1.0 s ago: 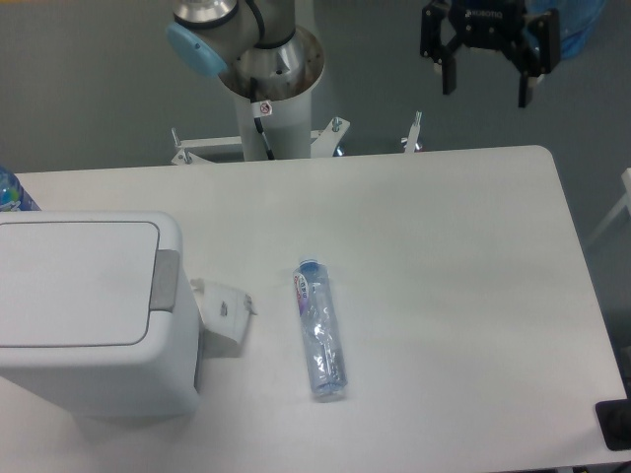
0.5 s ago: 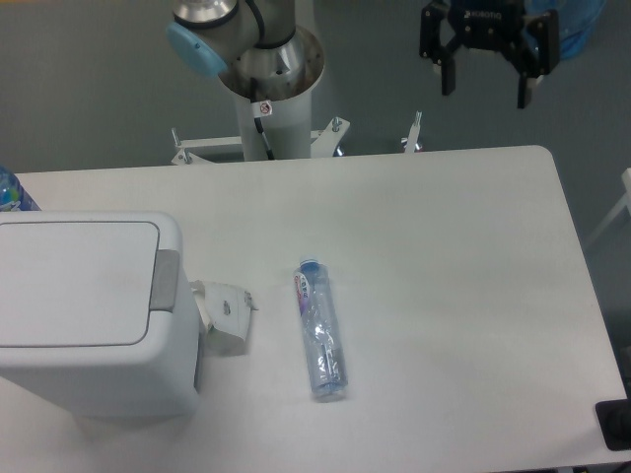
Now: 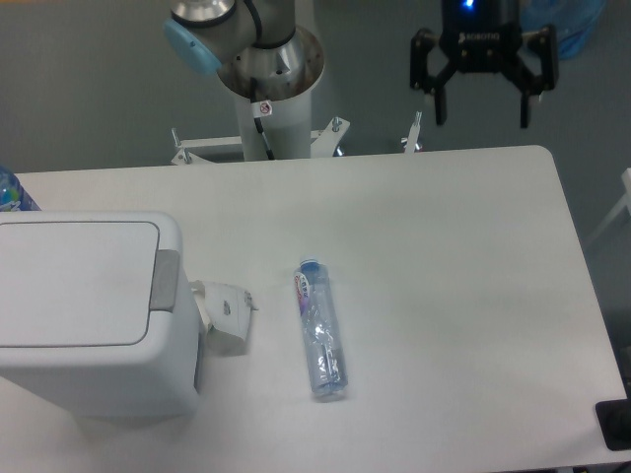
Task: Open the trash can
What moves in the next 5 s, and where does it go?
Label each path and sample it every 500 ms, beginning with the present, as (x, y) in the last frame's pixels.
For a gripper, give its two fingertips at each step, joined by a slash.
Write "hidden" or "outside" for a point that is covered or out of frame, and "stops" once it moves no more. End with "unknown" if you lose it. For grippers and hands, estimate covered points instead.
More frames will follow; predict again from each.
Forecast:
gripper: (548, 139)/(466, 137) (524, 174)/(440, 182) (448, 211)/(368, 220) (366, 254)/(287, 264) (316, 277)/(237, 283) (297, 287)/(218, 292) (285, 289)/(208, 292) (278, 289)/(202, 291) (272, 288)/(195, 290) stops

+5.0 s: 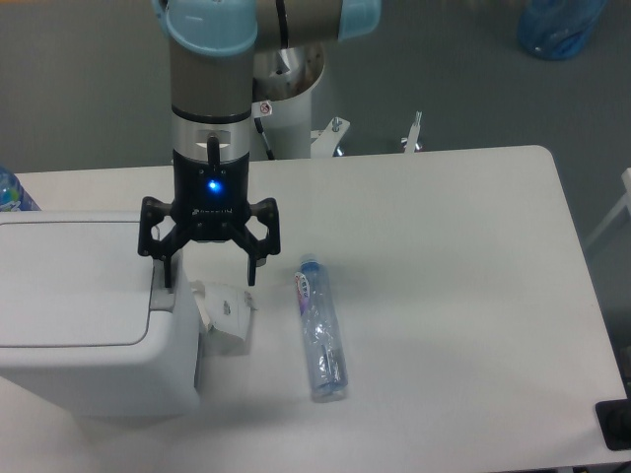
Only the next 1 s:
white trash can lid: (74, 284) (74, 284) (23, 257)

